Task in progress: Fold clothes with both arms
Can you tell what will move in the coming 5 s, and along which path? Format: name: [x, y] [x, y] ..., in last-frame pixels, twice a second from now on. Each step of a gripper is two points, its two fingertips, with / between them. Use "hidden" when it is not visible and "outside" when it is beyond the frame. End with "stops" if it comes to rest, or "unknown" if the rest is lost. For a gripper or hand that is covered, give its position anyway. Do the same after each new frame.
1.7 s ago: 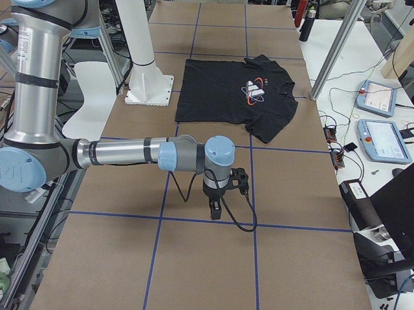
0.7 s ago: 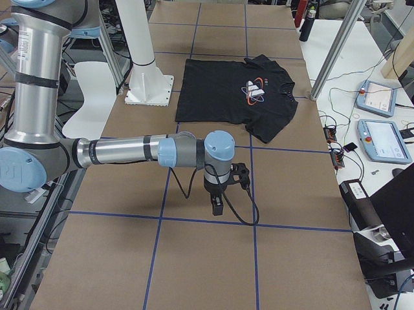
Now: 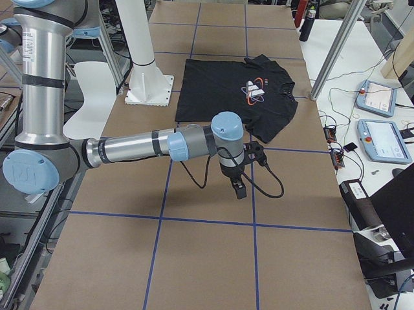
robot's left gripper: outside outside outside outside [262, 3]/[256, 8] stops
robot's right gripper: [231, 176]/[240, 196] [236, 172]/[246, 191] [251, 150]/[257, 169] [270, 131]/[273, 147] [272, 122]/[273, 137] [270, 131]/[271, 143] [268, 134]/[269, 145] [267, 136]/[267, 145] [268, 137]/[268, 139] [272, 129]/[272, 129] [276, 108]/[276, 108]

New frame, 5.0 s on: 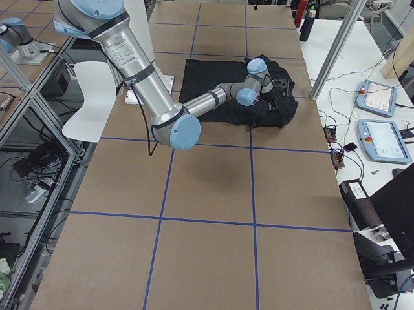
robot's left gripper: [262, 6]/[256, 11] [262, 6]/[256, 11] [262, 6]/[256, 12] [263, 10]/[257, 15] [264, 20]/[261, 25] [266, 34]/[265, 40] [263, 48]/[263, 54] [260, 53]/[260, 58] [263, 53]/[263, 57] stops
robot's right gripper: [276, 110]/[276, 110] [276, 96]/[275, 97] [273, 97]/[273, 97] [271, 92]/[270, 98] [269, 87]/[268, 98] [262, 99]/[263, 112] [254, 111]/[256, 126] stops

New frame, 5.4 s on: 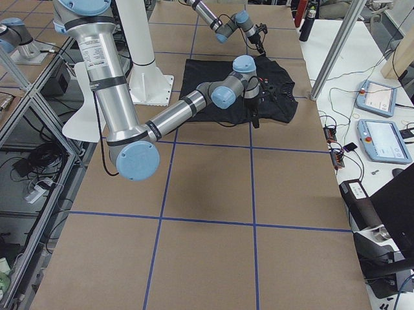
robot's left gripper: [264, 54]/[264, 56] [264, 54]/[264, 56] [264, 54]/[264, 56] [263, 54]/[263, 56] [263, 55]/[263, 56] [263, 55]/[263, 56] [264, 55]/[264, 55] [268, 57]/[268, 57] [264, 70]/[264, 70] [264, 68]/[264, 71] [255, 48]/[253, 55]
robot's right gripper: [254, 113]/[257, 127] [254, 113]/[256, 127] [254, 113]/[256, 127] [254, 113]/[256, 127] [254, 113]/[256, 127] [254, 113]/[256, 127] [254, 113]/[256, 127] [254, 113]/[256, 127] [254, 113]/[256, 128] [255, 113]/[257, 127] [251, 105]/[252, 119]

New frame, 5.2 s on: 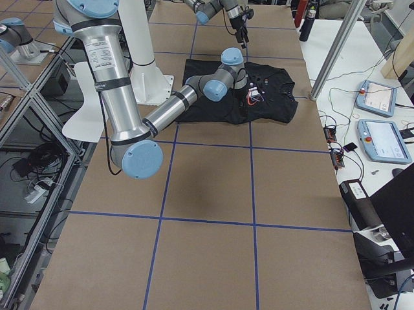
robot's left gripper: [246, 43]/[243, 48] [229, 40]/[224, 44] [210, 48]/[207, 53] [198, 53]/[194, 58] [191, 56]/[187, 62] [189, 58]/[187, 63] [189, 59]/[187, 63] [189, 60]/[188, 64] stops
robot's right gripper: [242, 101]/[243, 116] [213, 98]/[213, 112] [190, 100]/[188, 113] [185, 99]/[183, 112] [185, 99]/[183, 112] [185, 99]/[184, 111] [186, 98]/[184, 111] [186, 98]/[184, 111] [186, 98]/[184, 111] [186, 100]/[184, 112] [187, 106]/[184, 118]

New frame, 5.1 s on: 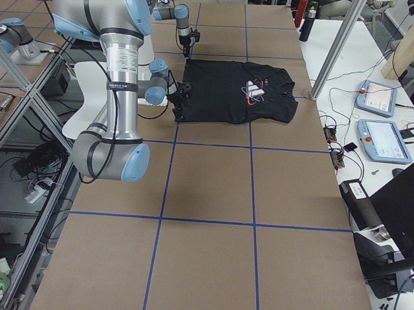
black printed T-shirt: [235, 92] [235, 92] [235, 92] [235, 92] [235, 92] [235, 92] [235, 92] [237, 90] [229, 85] [217, 83] [216, 85]
robot's left gripper: [188, 62]/[188, 62] [189, 62]/[189, 62] [190, 62]/[190, 62] [191, 62]/[191, 62] [191, 62]/[191, 62] [191, 61]/[191, 61] [191, 60]/[191, 61] [193, 52]/[193, 52] [187, 39]/[187, 39] [174, 29]/[173, 29] [186, 40]/[186, 40]
robot's right gripper: [186, 107]/[184, 119] [182, 111]/[179, 123] [178, 116]/[175, 124] [176, 117]/[174, 123] [175, 119]/[175, 121] [175, 120]/[175, 120] [179, 119]/[179, 119] [187, 106]/[187, 106] [172, 84]/[172, 84] [154, 72]/[154, 72] [176, 84]/[176, 84]

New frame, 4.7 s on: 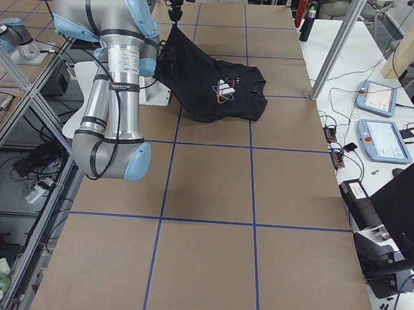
black printed T-shirt: [212, 83] [218, 86] [225, 89] [229, 89] [231, 89] [233, 91] [234, 91] [235, 91] [236, 91] stops
robot's left gripper: [175, 30]/[174, 30] [197, 44]/[197, 44] [218, 40]/[218, 40] [228, 39]/[228, 40] [235, 39]/[235, 39] [246, 46]/[246, 47] [253, 51]/[253, 51] [258, 57]/[258, 57] [262, 55]/[262, 55] [263, 53]/[263, 54] [264, 49]/[262, 55]
robot's right gripper: [158, 74]/[158, 74] [188, 88]/[188, 88] [208, 88]/[208, 88] [225, 87]/[225, 87] [239, 91]/[239, 91] [247, 95]/[247, 95] [249, 102]/[249, 102] [251, 110]/[251, 110] [254, 111]/[254, 111] [255, 114]/[255, 114] [256, 109]/[255, 117]

